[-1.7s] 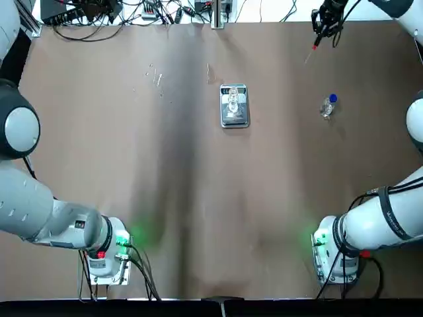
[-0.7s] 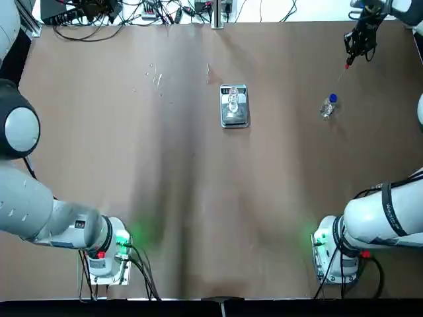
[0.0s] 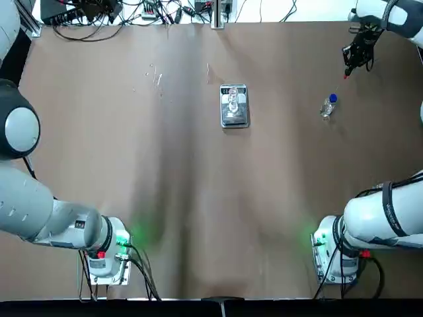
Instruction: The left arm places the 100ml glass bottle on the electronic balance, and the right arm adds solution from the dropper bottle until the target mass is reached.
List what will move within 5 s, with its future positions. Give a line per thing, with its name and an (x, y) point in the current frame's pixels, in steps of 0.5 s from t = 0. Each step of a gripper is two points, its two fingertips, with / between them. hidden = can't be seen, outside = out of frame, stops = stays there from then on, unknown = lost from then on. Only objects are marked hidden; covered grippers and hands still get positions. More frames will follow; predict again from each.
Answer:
glass dropper with red bulb: (343, 81) (342, 82) (342, 83) (342, 84) (342, 84) (341, 85) (341, 86) (340, 88) stops
right gripper: (345, 74)/(348, 75) (345, 75)/(347, 76) (345, 76)/(347, 77) (346, 77)/(348, 78) (345, 77)/(348, 79) (344, 79)/(347, 80) (344, 80)/(347, 81) (342, 82)/(345, 83) (342, 83)/(345, 84) stops

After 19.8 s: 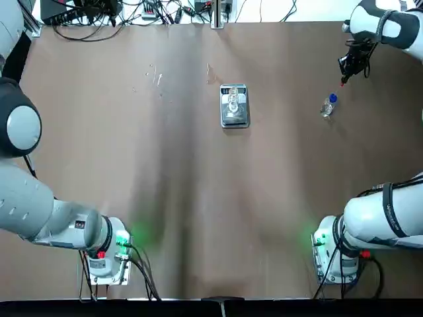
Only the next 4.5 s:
glass dropper with red bulb: (340, 88) (340, 87) (340, 86) (340, 85) (339, 86) (338, 89) (333, 98) (331, 102) stops
right gripper: (342, 82)/(344, 83) (342, 81)/(345, 82) (343, 79)/(345, 80) (343, 79)/(345, 80) (342, 79)/(345, 80) (340, 83)/(343, 84) (335, 85)/(345, 85) (341, 58)/(361, 58) (348, 37)/(371, 37) (354, 24)/(378, 24)
left gripper: (92, 23)/(114, 26) (92, 23)/(114, 26) (92, 23)/(114, 26) (92, 23)/(114, 26) (92, 23)/(114, 26) (92, 24)/(115, 27) (94, 26)/(117, 29) (95, 25)/(118, 28) (93, 21)/(115, 24) (89, 17)/(111, 18)

